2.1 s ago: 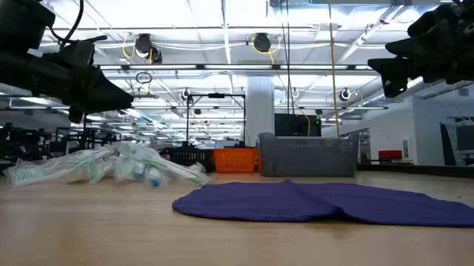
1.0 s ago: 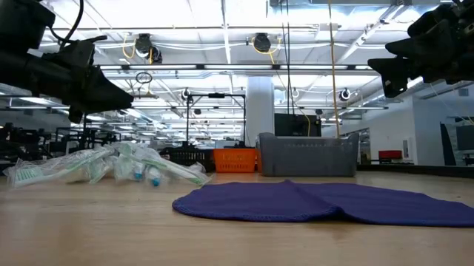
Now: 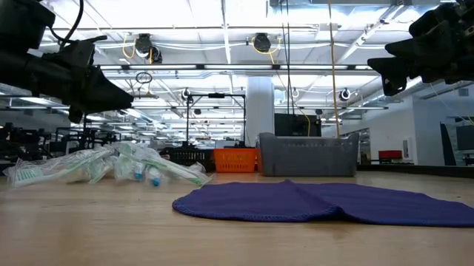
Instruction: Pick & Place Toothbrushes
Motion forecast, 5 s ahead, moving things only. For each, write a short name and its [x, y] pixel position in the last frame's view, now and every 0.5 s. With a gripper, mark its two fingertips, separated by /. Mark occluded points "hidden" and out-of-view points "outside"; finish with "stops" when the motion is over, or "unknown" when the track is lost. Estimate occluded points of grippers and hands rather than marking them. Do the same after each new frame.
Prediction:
wrapped blue and white toothbrush: [138, 163] [138, 163] [138, 163] [138, 163] [138, 164] [137, 165] [143, 155] [178, 103] [217, 68] [248, 61] [279, 53]
robot's left gripper: [132, 103]/[134, 98] [134, 90]/[136, 84] [131, 105]/[136, 100] [138, 133]/[148, 126] [134, 150]/[152, 142] [142, 155]/[156, 149] [157, 144]/[157, 144] [194, 77]/[194, 77] [227, 26]/[227, 26] [280, 17]/[280, 16] [294, 7]/[294, 6]
robot's right gripper: [390, 65]/[374, 77] [390, 64]/[374, 76] [389, 56]/[373, 69] [389, 57]/[373, 70] [389, 57]/[373, 70] [389, 57]/[373, 70] [389, 58]/[373, 71] [385, 57]/[370, 71] [359, 48]/[349, 61] [316, 40]/[309, 54] [297, 25]/[292, 39]

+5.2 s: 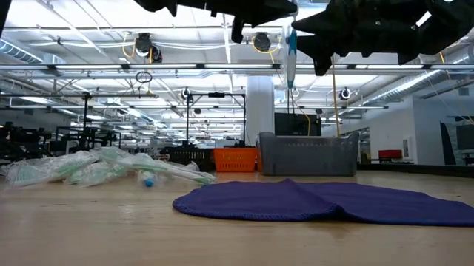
wrapped blue and white toothbrush: [292, 50] [291, 54] [297, 63] [301, 83] [304, 106] [304, 125] hidden hidden hidden hidden hidden
robot's left gripper: [293, 8]/[294, 7] [293, 8]/[295, 5] [263, 19]/[269, 11] [251, 37]/[256, 31] [246, 44]/[251, 38] [240, 52]/[246, 46] [236, 57]/[241, 51] [207, 81]/[210, 80] [167, 127]/[164, 130] [165, 143]/[160, 147] [161, 163]/[154, 168]
robot's right gripper: [291, 27]/[287, 41] [287, 35]/[286, 36] [292, 46]/[292, 47] [296, 79]/[296, 79] [299, 105]/[299, 105] [302, 112]/[303, 112] [300, 112]/[305, 113] [290, 110]/[294, 111] [280, 104]/[281, 106] stops

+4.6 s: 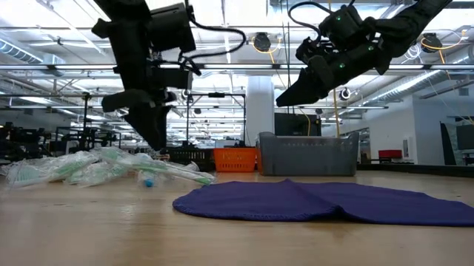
wrapped blue and white toothbrush: [150, 168] [150, 169] [152, 163] [201, 120] [244, 124] [262, 141] [280, 158] [298, 175] [297, 175] [296, 175] [286, 153]
robot's left gripper: [164, 148]/[158, 152] [161, 163]/[155, 168] [163, 154]/[163, 154] [205, 100]/[205, 100] [240, 61]/[240, 61] [245, 61]/[245, 61] [259, 123]/[254, 129] [270, 146]/[263, 159] [273, 159]/[267, 168] [270, 181]/[267, 184] [260, 159]/[260, 159]
robot's right gripper: [279, 101]/[279, 104] [279, 101]/[279, 104] [279, 101]/[279, 104] [279, 102]/[280, 105] [272, 87]/[272, 91] [275, 91]/[274, 95] [285, 93]/[281, 99] [294, 84]/[288, 91] [306, 76]/[298, 84] [311, 84]/[303, 91] [310, 84]/[303, 91]

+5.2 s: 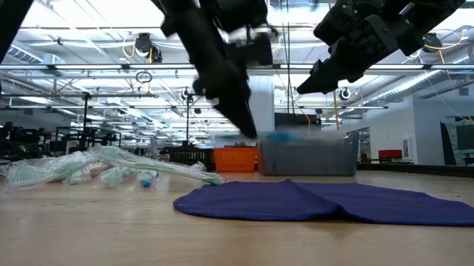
wrapped blue and white toothbrush: [280, 137] [266, 63] [271, 33] [271, 25] [274, 32] [287, 66] [294, 96] [289, 119] [284, 131] [288, 137] hidden
robot's left gripper: [253, 133]/[253, 133] [238, 60]/[238, 60] [255, 37]/[255, 37] [258, 33]/[258, 33] [250, 41]/[251, 41] [228, 62]/[229, 62] [225, 65]/[226, 65] [225, 64]/[226, 64] [225, 64]/[226, 64] [225, 64]/[226, 65] [222, 67]/[223, 67]
robot's right gripper: [310, 82]/[302, 89] [297, 66]/[291, 72] [280, 27]/[277, 35] [277, 21]/[277, 22] [277, 36]/[277, 37] [291, 64]/[291, 64] [298, 91]/[299, 91] [291, 113]/[292, 114] [288, 123]/[289, 124] [289, 123]/[295, 124] [290, 116]/[300, 117]

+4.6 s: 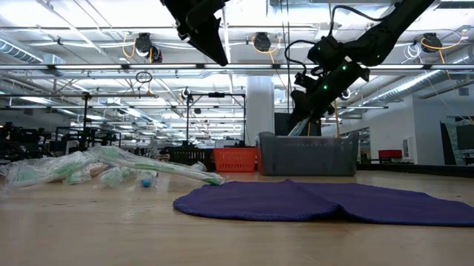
wrapped purple and white toothbrush: [166, 168] [166, 168] [166, 168] [166, 168] [167, 169] [168, 169] [170, 165] [180, 139] [209, 87] [227, 61] [230, 61]
robot's left gripper: [225, 65]/[226, 65] [218, 70]/[219, 70] [191, 102]/[190, 103] [196, 128]/[193, 134] [196, 145]/[193, 149] [191, 173]/[186, 179] [189, 175]/[189, 175] [202, 127]/[202, 127] [231, 55]/[231, 55] [239, 31]/[239, 31] [240, 35]/[240, 35]
robot's right gripper: [289, 122]/[296, 123] [290, 112]/[299, 114] [277, 97]/[282, 102] [276, 95]/[279, 100] [276, 95]/[279, 100] [276, 95]/[279, 100] [276, 95]/[280, 100] [277, 98]/[281, 103] [268, 85]/[271, 91] [253, 49]/[255, 60] [247, 22]/[248, 36]

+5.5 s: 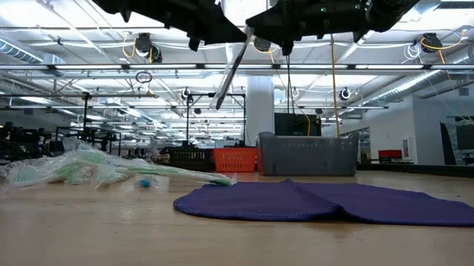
wrapped purple and white toothbrush: [234, 66] [237, 75] [279, 81] [287, 100] [294, 109] [308, 127] [324, 150] stops
robot's left gripper: [246, 38]/[246, 38] [241, 44]/[243, 42] [223, 66]/[226, 63] [221, 64]/[224, 61] [221, 64]/[224, 60] [221, 64]/[224, 60] [219, 67]/[222, 63] [163, 114]/[168, 110] [142, 139]/[152, 137] [133, 169]/[144, 168] [141, 177]/[143, 177]
robot's right gripper: [247, 25]/[247, 30] [249, 32]/[249, 33] [280, 39]/[280, 40] [294, 57]/[294, 57] [301, 73]/[301, 73] [303, 77]/[306, 82] [301, 71]/[306, 80] stops

